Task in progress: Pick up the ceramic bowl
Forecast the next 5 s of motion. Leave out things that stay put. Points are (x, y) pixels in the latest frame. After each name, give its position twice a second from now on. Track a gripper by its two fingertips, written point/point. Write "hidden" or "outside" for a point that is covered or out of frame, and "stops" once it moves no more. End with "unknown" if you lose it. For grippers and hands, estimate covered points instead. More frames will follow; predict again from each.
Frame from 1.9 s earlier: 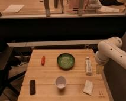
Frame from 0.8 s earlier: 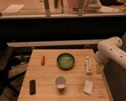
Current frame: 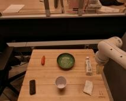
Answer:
robot's right gripper: (97, 72)/(93, 58) (97, 72)/(93, 58) (92, 69)/(87, 55) (89, 67)/(83, 54) (87, 65)/(80, 53) (85, 64)/(78, 52) (83, 63)/(75, 52) (82, 62)/(74, 52) (81, 62)/(72, 52) (80, 62)/(71, 53) (80, 63)/(70, 55)

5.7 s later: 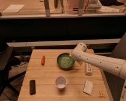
robot's right gripper: (79, 64)/(69, 56) (80, 64)/(70, 57) (80, 65)/(70, 58) (80, 66)/(70, 59) (80, 66)/(70, 60) (80, 66)/(70, 60) (79, 67)/(69, 61) (79, 67)/(69, 61) (76, 66)/(70, 63) (74, 64)/(73, 64) (74, 62)/(74, 62)

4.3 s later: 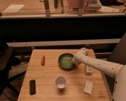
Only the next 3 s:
robot's right gripper: (74, 65)/(72, 64) (74, 63)/(73, 63) (74, 62)/(74, 62) (75, 62)/(74, 61) (75, 61)/(74, 61) (76, 61)/(75, 61) (76, 61)/(75, 61)

